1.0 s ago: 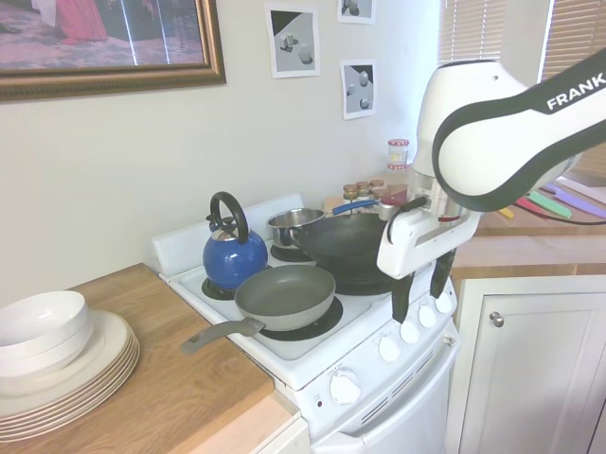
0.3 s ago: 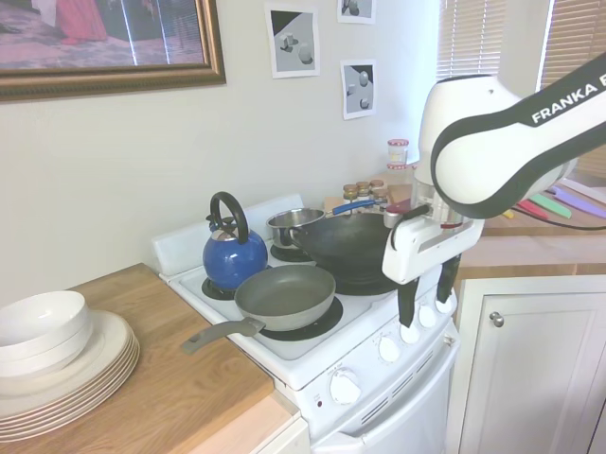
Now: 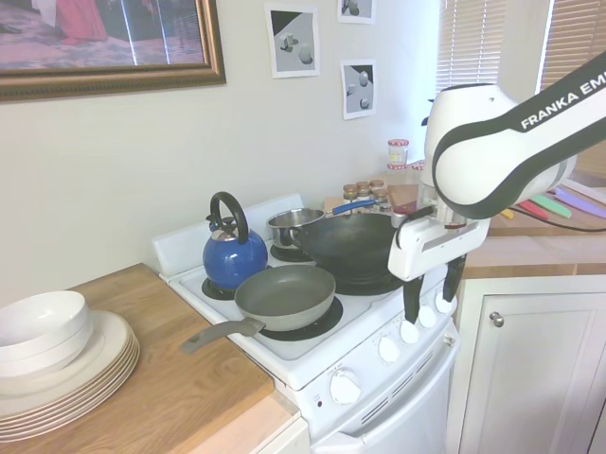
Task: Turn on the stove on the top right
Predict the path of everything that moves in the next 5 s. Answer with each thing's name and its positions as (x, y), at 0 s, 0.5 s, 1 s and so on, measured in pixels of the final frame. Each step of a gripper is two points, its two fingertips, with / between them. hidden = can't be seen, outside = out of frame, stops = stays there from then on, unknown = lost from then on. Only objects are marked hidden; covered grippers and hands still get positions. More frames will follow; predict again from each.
robot gripper: (412, 323)/(448, 301) (417, 317)/(453, 299) (421, 316)/(455, 300) (424, 317)/(453, 302) (429, 315)/(447, 305) (435, 310)/(442, 306) (437, 310)/(442, 307) (438, 311)/(444, 308) (437, 311)/(443, 309) (435, 311)/(441, 308) (432, 313)/(438, 310)

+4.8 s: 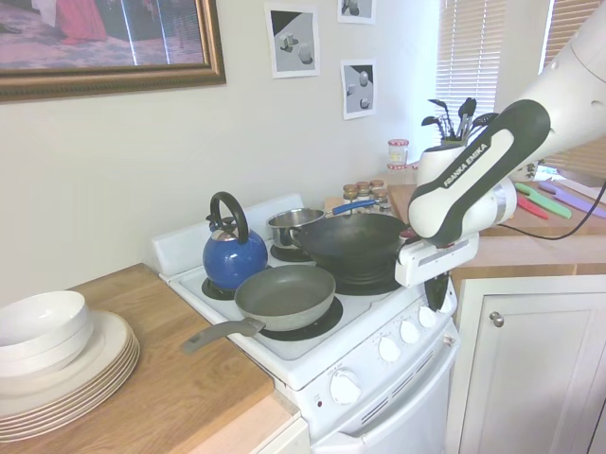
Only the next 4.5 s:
robot gripper: (434, 311)/(439, 308) (429, 315)/(435, 312) (425, 318)/(432, 315) (423, 323)/(429, 320) (424, 326)/(429, 324) (426, 328)/(431, 326) (423, 328)/(429, 326) (424, 326)/(430, 322) (426, 322)/(434, 317) (424, 323)/(436, 317)

